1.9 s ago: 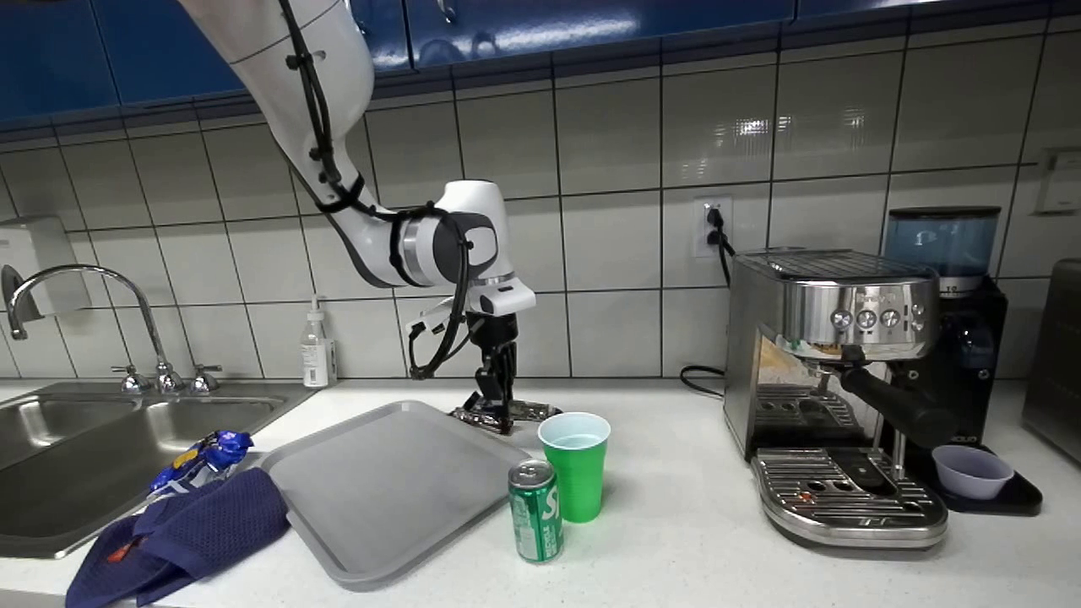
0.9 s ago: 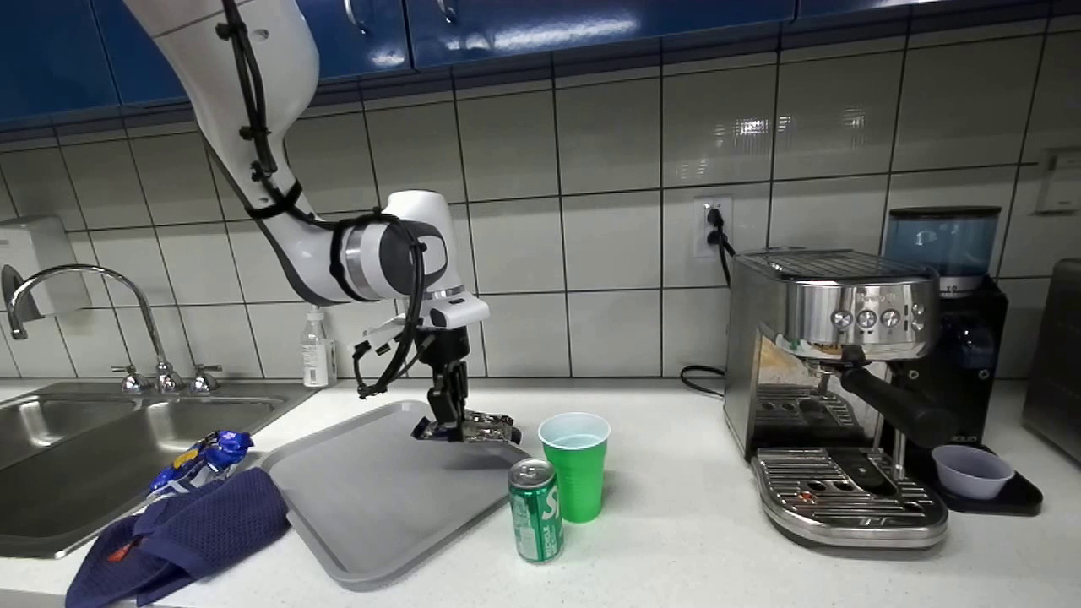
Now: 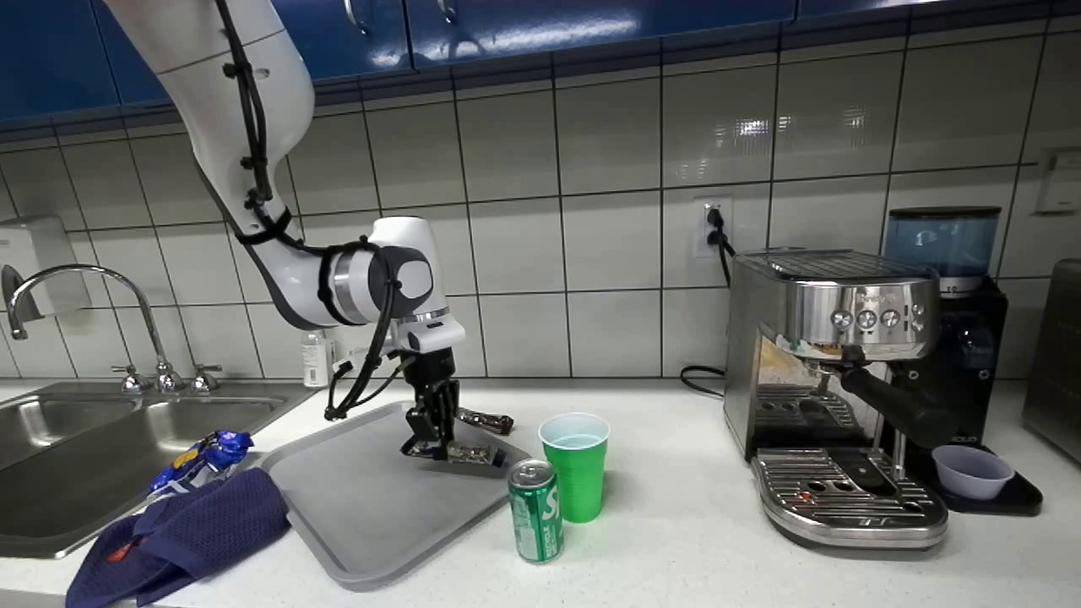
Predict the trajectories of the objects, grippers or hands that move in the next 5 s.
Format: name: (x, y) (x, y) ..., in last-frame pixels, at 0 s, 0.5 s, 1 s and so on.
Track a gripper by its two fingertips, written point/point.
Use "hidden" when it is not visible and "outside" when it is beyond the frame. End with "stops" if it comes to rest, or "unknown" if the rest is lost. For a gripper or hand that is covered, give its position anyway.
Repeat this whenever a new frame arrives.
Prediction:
gripper: (443, 460)/(449, 451) (455, 459)/(461, 450) (455, 457)/(471, 436) (468, 451)/(479, 425) (470, 439)/(466, 416) (462, 425)/(443, 405) (459, 425)/(437, 406) (464, 421)/(439, 403) (456, 406)/(421, 393) (409, 401)/(370, 389) (368, 392)/(324, 383)

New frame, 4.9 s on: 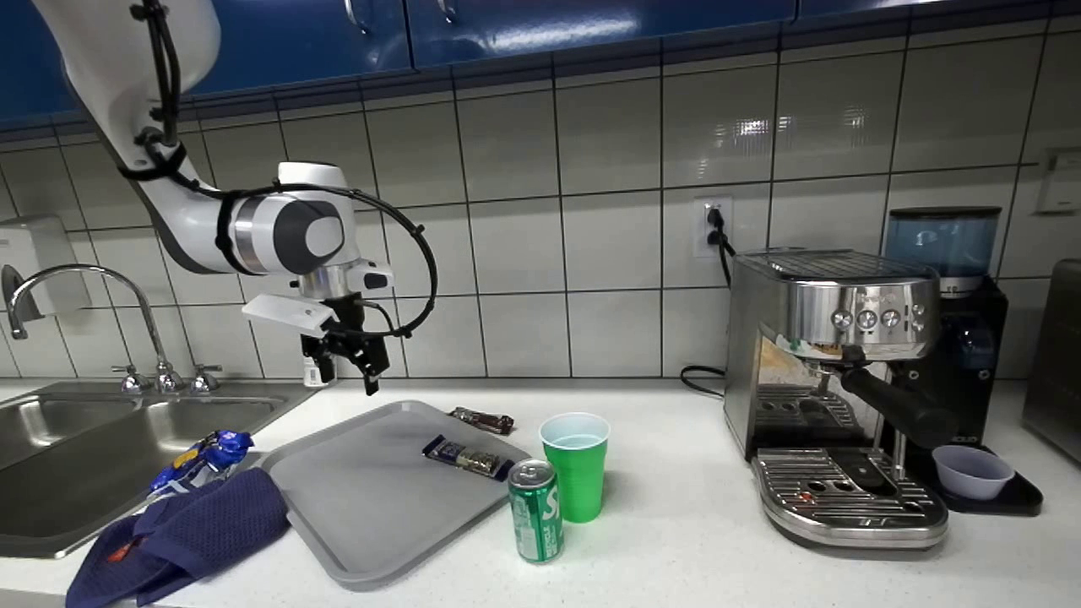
gripper: (373, 392)/(330, 383) (335, 394)/(289, 386) (301, 396)/(252, 390) (272, 403)/(219, 400) (244, 412)/(192, 410) (227, 422)/(176, 419) (227, 430)/(179, 427) (230, 436)/(182, 434) (226, 441)/(199, 439) (218, 440)/(218, 440) (220, 432)/(219, 432)

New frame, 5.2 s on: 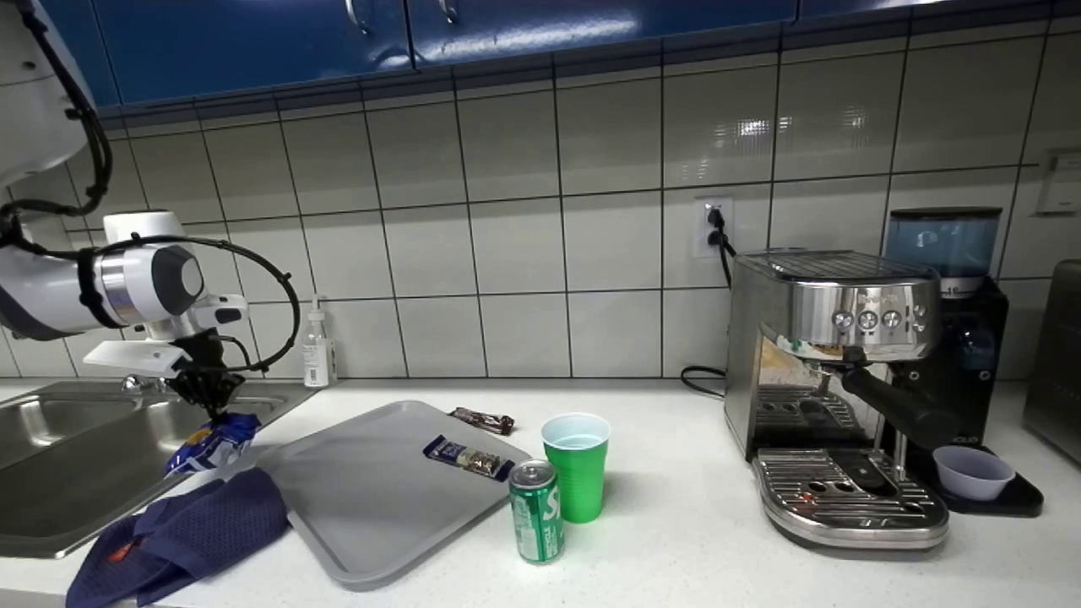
blue snack bag: (214, 444) (257, 432) (298, 420) (325, 418) (338, 421) (350, 425) (360, 427) stops
gripper: (223, 423)/(222, 423) (265, 406)/(264, 406) (311, 401)/(310, 401) (343, 400)/(343, 399) (358, 404)/(358, 404) (379, 407)/(379, 406) (377, 412)/(374, 400) (363, 410)/(347, 389) (340, 417)/(316, 396) (304, 429)/(276, 408) (265, 453)/(235, 431)

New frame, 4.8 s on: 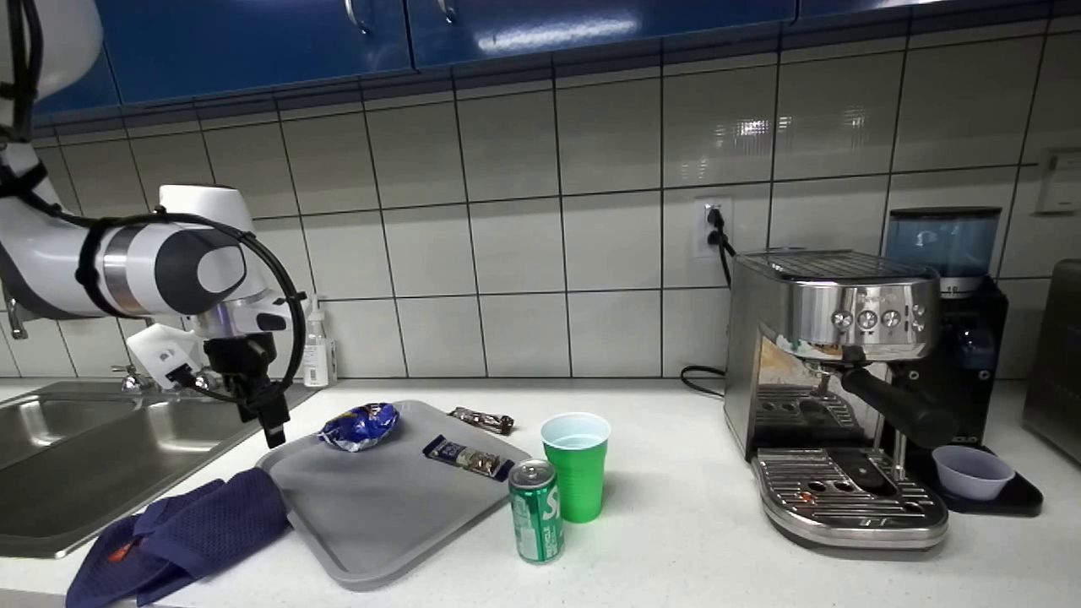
gripper: (279, 443)/(250, 421) (245, 466)/(213, 445) (239, 467)/(207, 447) (216, 495)/(180, 476) (206, 519)/(164, 504) (216, 517)/(175, 504) (212, 523)/(171, 511) (213, 526)/(171, 515) (213, 530)/(177, 520) (207, 528)/(194, 524) (203, 527)/(194, 524)

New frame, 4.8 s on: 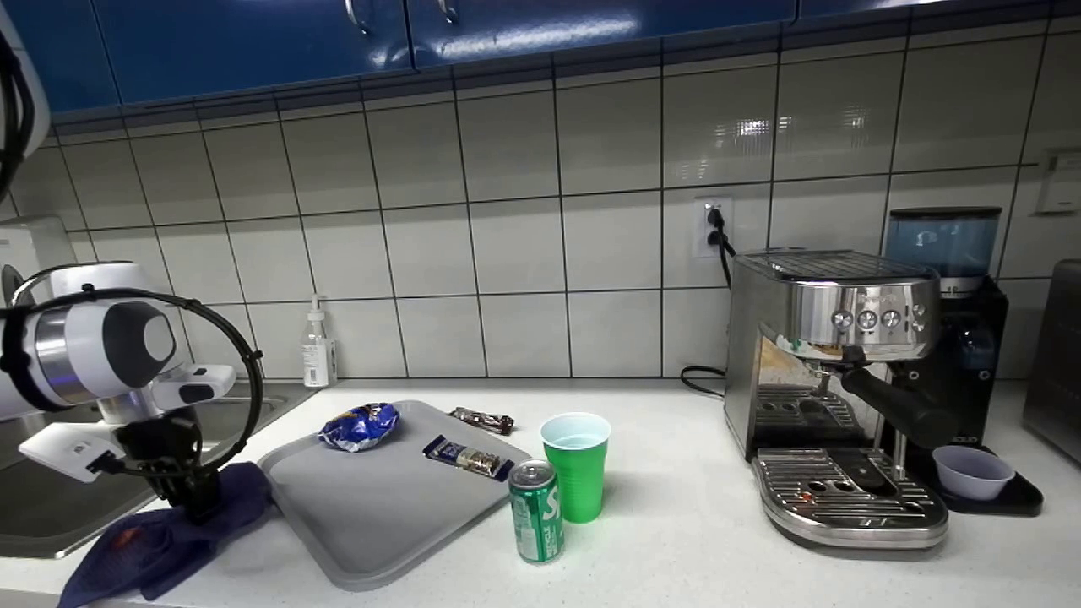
navy blue towel: (171, 534) (173, 527) (176, 520) (198, 502) (231, 476) (265, 451) (304, 448) (343, 455) (367, 477) (372, 498) (371, 502)
gripper: (204, 527)/(195, 525) (196, 525)/(187, 522) (188, 511)/(180, 507) (220, 478)/(213, 474) (242, 448)/(235, 443) (273, 435)/(267, 429) (309, 436)/(304, 430) (354, 440)/(350, 433) (376, 464)/(372, 458) (386, 489)/(382, 482) (385, 492)/(381, 486)

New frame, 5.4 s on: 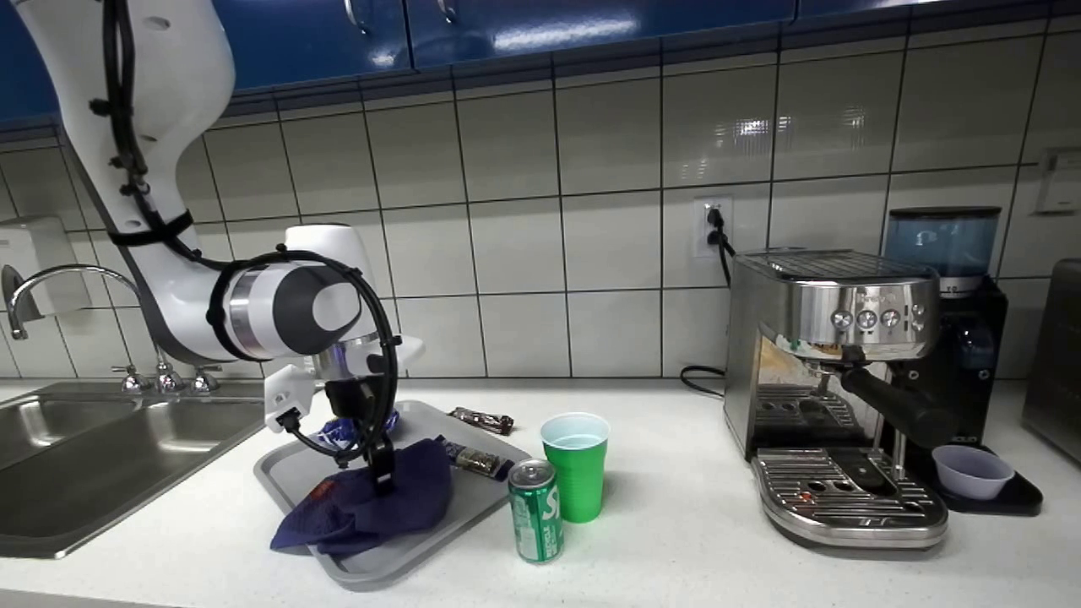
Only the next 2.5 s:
gripper: (387, 493)/(380, 484) (387, 495)/(370, 470) (375, 475)/(349, 450) (326, 472)/(287, 452) (303, 470)/(254, 454) (303, 468)/(253, 453)

